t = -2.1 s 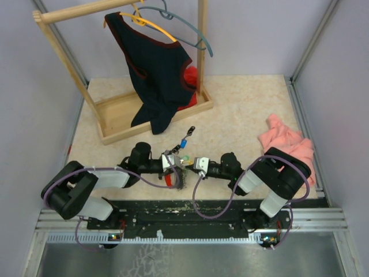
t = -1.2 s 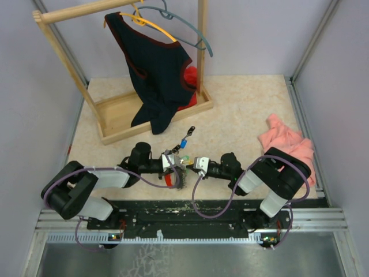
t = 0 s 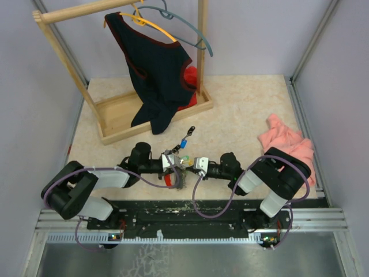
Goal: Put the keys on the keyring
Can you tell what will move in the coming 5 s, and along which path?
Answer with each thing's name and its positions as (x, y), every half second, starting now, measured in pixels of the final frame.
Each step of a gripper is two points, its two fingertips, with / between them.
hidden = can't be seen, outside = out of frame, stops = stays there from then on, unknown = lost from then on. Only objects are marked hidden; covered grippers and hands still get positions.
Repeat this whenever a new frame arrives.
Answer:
key with green tag: hidden hidden hidden hidden (188, 174) hidden (215, 170) (211, 167) stops
robot's right gripper: (185, 169)/(185, 168) (186, 168)/(186, 167) (185, 171)/(185, 170) (184, 172)/(184, 172) (186, 171)/(186, 171) (195, 163)/(195, 162) (211, 160)/(211, 160) (207, 157)/(208, 157) (204, 160)/(208, 158) (209, 155)/(215, 153) (207, 161)/(211, 160)

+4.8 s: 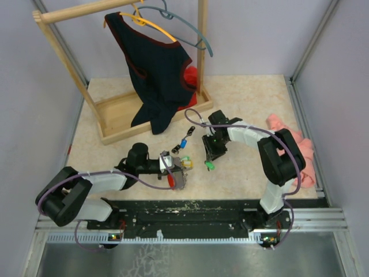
key with green tag: (209, 166) (209, 166) (209, 166) (208, 166) (202, 167) (197, 168) (192, 168) (188, 169) stops
robot's right gripper: (208, 161)/(212, 160) (206, 160)/(209, 159) (207, 160)/(208, 160) (206, 160)/(207, 160) (198, 162)/(198, 161) (193, 166)/(193, 165) (187, 168)/(187, 167) (186, 170)/(186, 169) stops

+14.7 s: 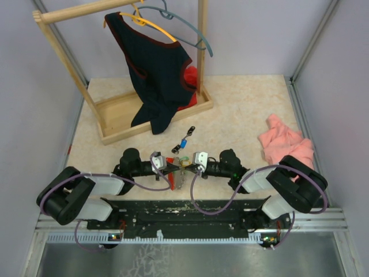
robot's right gripper: (184, 168)/(184, 167) (184, 168)/(184, 167) (184, 168)/(184, 167) (184, 168)/(184, 168) (183, 169)/(183, 169) (182, 170)/(182, 169) (181, 169)/(181, 169) (196, 160)/(196, 159) (205, 156)/(205, 156) (201, 148)/(201, 148) (198, 153)/(200, 151)

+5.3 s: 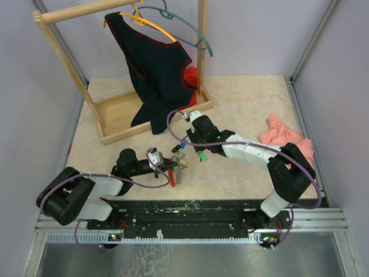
robot's right gripper: (194, 145)/(199, 142) (194, 153)/(198, 150) (196, 152)/(198, 150) (197, 151)/(198, 151) (199, 155)/(200, 154) (196, 148)/(197, 147) (195, 145)/(196, 145) (193, 144)/(196, 143) (191, 140)/(195, 138) (195, 139)/(198, 138) (194, 146)/(197, 145)

